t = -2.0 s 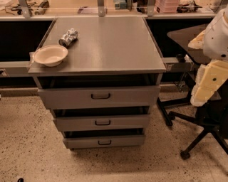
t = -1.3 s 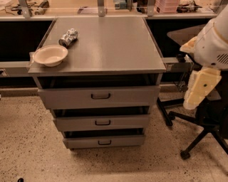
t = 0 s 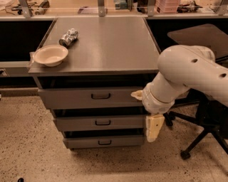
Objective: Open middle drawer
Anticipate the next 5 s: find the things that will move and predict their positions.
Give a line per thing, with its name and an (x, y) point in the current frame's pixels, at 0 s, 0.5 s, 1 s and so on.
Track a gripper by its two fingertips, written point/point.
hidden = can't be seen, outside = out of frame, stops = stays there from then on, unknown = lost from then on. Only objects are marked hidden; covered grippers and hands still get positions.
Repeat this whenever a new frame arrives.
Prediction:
robot gripper: (131, 94)/(150, 141) (114, 106)/(134, 146) (108, 114)/(128, 151) (109, 116)/(126, 151) (113, 118)/(126, 152) (117, 119)/(126, 153) (117, 118)/(126, 151) (120, 115)/(127, 147) (119, 112)/(125, 142) (118, 112)/(123, 137) (116, 113)/(121, 138)

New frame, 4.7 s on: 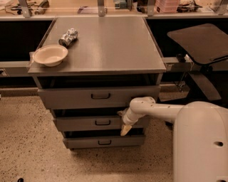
gray drawer with black handle: (103, 107) (103, 107) (102, 108) (102, 108) (102, 108) (102, 108) (102, 110) (103, 111) (103, 112) (103, 112) (103, 114)
robot gripper: (117, 113)/(122, 135) (116, 113)/(121, 139) (115, 114)/(120, 140) (115, 115)/(121, 141) (115, 114)/(122, 144) (115, 115)/(121, 143) (114, 117)/(118, 139) (113, 120)/(116, 138) (113, 120)/(119, 146) (114, 119)/(119, 147) (116, 123)/(119, 143)

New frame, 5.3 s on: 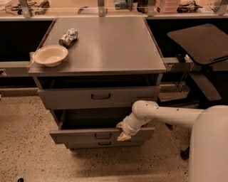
gray drawer with black handle: (103, 117) (103, 122) (103, 124) (103, 124) (103, 124) (103, 127) (103, 132) (103, 133) (103, 134) stops
robot gripper: (116, 127)/(118, 140) (117, 135)/(119, 146) (117, 130)/(121, 151) (117, 126)/(124, 157) (116, 136)/(122, 164) (117, 140)/(120, 161) (117, 147)/(118, 155) (117, 149)/(118, 156) (116, 152)/(117, 158) (115, 150)/(119, 162) (113, 140)/(125, 174)

